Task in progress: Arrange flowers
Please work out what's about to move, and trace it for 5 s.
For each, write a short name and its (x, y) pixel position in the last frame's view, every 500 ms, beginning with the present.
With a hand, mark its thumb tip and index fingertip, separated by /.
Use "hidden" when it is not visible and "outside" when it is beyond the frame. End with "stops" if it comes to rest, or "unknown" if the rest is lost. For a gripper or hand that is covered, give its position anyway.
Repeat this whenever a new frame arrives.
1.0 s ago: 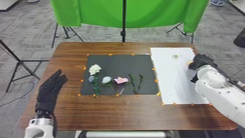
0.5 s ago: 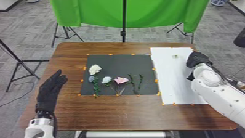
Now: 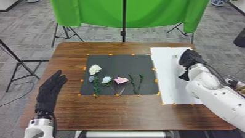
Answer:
small cream flower: (175, 57) (175, 57) (175, 57) (175, 57) (175, 57) (175, 57) (168, 62) (155, 71) (145, 79) stops
right hand: (183, 65)/(180, 62) (158, 68)/(155, 67) (137, 70)/(135, 69) (135, 70)/(134, 66) (153, 66)/(151, 62) (171, 62)/(169, 59) (170, 66)/(169, 62) (157, 74)/(157, 70) (147, 81)/(148, 77) (148, 85)/(149, 78) (148, 84)/(149, 78)

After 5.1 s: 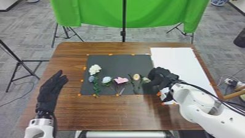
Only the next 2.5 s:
left hand: (67, 80)/(61, 71) (67, 80)/(61, 71) (68, 79)/(62, 71) (68, 79)/(62, 71) (73, 77)/(68, 68) (76, 76)/(72, 66)
right hand: (148, 84)/(149, 78) (150, 85)/(148, 79) (159, 70)/(158, 64) (171, 51)/(170, 45) (176, 62)/(181, 52) (178, 72)/(187, 60)

